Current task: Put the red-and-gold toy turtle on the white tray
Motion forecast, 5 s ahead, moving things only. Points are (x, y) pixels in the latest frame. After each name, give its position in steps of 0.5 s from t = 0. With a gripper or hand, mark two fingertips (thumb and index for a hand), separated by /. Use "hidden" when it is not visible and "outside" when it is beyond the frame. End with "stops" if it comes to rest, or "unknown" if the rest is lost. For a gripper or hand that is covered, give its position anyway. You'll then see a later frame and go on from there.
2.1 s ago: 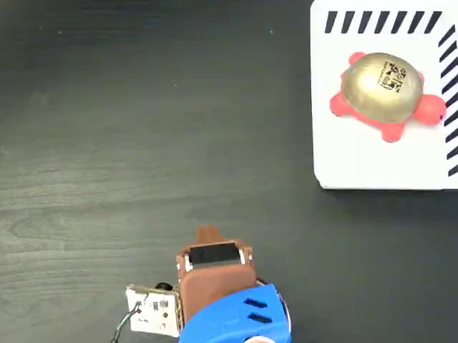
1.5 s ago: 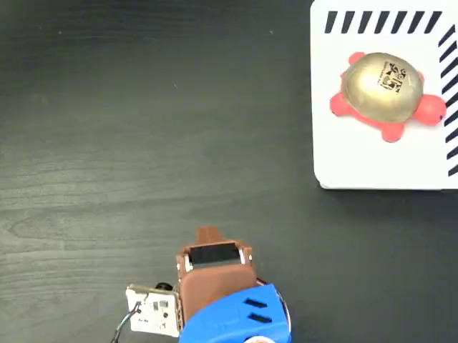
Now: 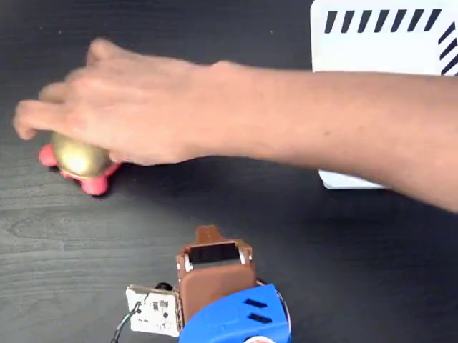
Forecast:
red-and-gold toy turtle: (94, 142) (125, 129) (206, 79) (199, 76) (199, 76) (199, 76) (199, 76) (199, 76) (199, 76) hidden hidden
brown robot gripper: (203, 228)/(213, 227) (203, 228)/(213, 227) (203, 228)/(213, 227) (203, 228)/(213, 227) (203, 228)/(213, 227) (203, 228)/(213, 227) (203, 228)/(213, 227) (203, 228)/(213, 227) (199, 229)/(209, 228) (196, 171)/(206, 174) (193, 105)/(202, 111)
human hand: (114, 157)/(25, 134) (150, 149)/(74, 125) (219, 102)/(152, 59) (208, 108)/(145, 56) outside outside outside outside outside outside outside

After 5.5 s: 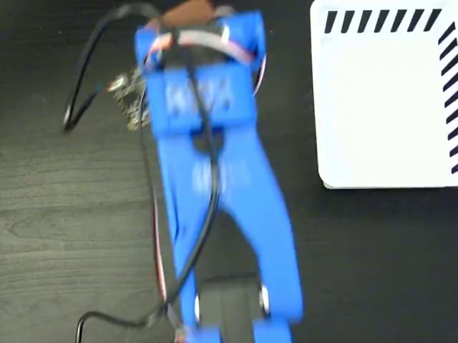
red-and-gold toy turtle: hidden (199, 76) (199, 76) (199, 76) (199, 76) (198, 75) (197, 74) (197, 68) (200, 63) (222, 57) (243, 51)
brown robot gripper: (190, 34)/(198, 44) (187, 31)/(203, 72) (190, 32)/(209, 83) (195, 35)/(213, 91) (198, 37)/(217, 97) (193, 39)/(212, 98) (188, 41)/(208, 99) (189, 41)/(207, 93) (193, 40)/(209, 88) (217, 32)/(231, 81) (242, 25)/(252, 74)

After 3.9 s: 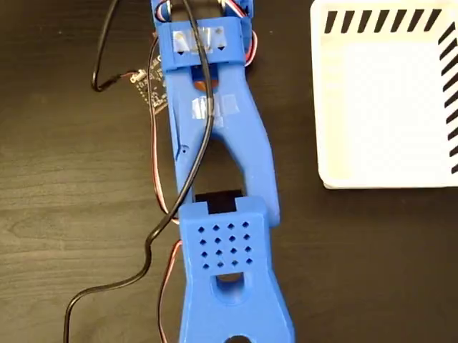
red-and-gold toy turtle: (198, 64) (219, 58) (240, 52) (286, 51) (391, 67) (395, 68) (399, 76) (396, 77) (380, 82) (376, 83) (376, 83)
brown robot gripper: (190, 41)/(206, 89) (214, 33)/(228, 82) (239, 26)/(250, 75) (288, 24)/(294, 75) (397, 41)/(392, 92) (401, 43)/(395, 95) (406, 51)/(398, 103) (406, 47)/(398, 103) (410, 34)/(398, 99) (362, 16)/(357, 61) (280, 12)/(289, 24)

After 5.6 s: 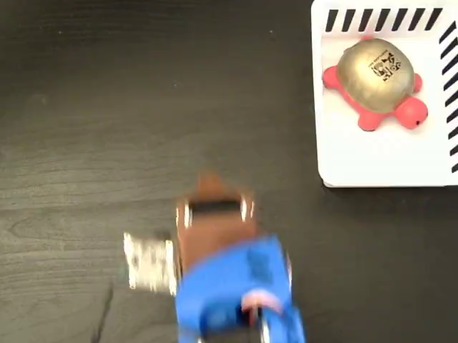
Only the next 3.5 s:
brown robot gripper: (204, 174)/(215, 173) (203, 224)/(213, 224) stops

